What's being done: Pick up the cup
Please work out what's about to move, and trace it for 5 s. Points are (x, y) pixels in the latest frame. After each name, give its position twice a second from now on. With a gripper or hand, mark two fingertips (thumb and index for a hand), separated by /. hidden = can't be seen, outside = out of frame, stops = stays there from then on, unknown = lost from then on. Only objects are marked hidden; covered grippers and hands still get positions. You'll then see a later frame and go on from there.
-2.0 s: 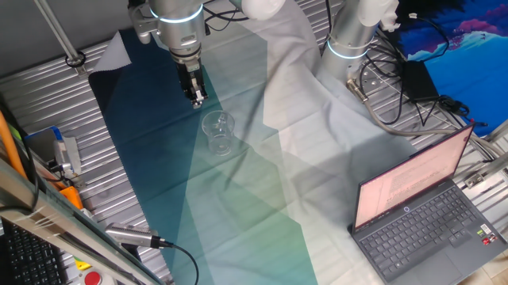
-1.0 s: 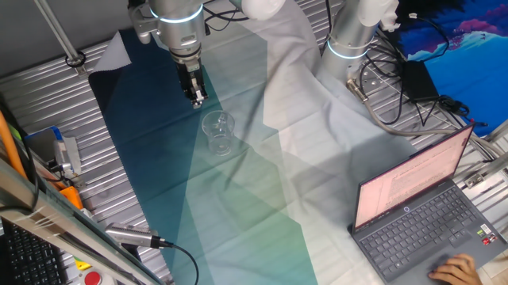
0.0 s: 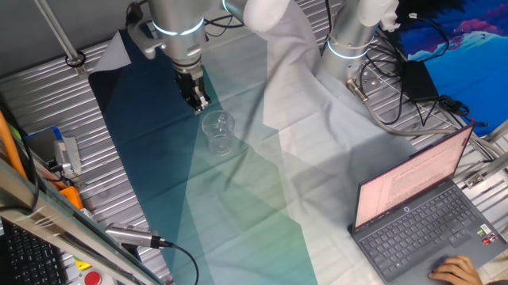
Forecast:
human hand: (445, 283)/(429, 275) (446, 283)/(429, 276) (446, 283)/(429, 276) (446, 283)/(429, 276) (448, 283)/(433, 275) (451, 283)/(437, 274) (450, 283)/(435, 269) (451, 283)/(437, 270) (451, 283)/(437, 269) (451, 283)/(437, 269) (451, 282)/(437, 265)
gripper: (197, 111)/(197, 111) (197, 111)/(197, 111) (199, 110)/(196, 108) (204, 112)/(191, 105) (211, 114)/(183, 100) (211, 114)/(183, 99) (213, 113)/(181, 101) (213, 114)/(182, 101) (228, 121)/(198, 108) (230, 124)/(200, 110) (231, 127)/(201, 114)

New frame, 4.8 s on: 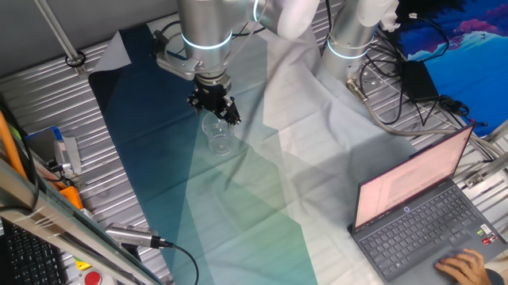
clear plastic cup: (218, 132) (218, 132) (218, 132) (218, 132) (218, 132) (218, 132) (218, 132) (217, 127) (216, 122) (214, 117) (215, 106)
human hand: (450, 282)/(435, 265) (452, 281)/(439, 264) (451, 281)/(436, 265) (452, 281)/(438, 266) (456, 282)/(445, 269) (453, 283)/(441, 272) (454, 283)/(441, 269) (456, 282)/(443, 268) (458, 281)/(445, 267) stops
gripper: (231, 126)/(201, 112) (232, 129)/(202, 115) (233, 132)/(203, 118) (232, 131)/(203, 117) (232, 130)/(203, 117) (232, 132)/(203, 118) (233, 133)/(204, 119) (232, 133)/(204, 119) (230, 130)/(203, 116) (229, 114)/(201, 99) (232, 101)/(202, 86)

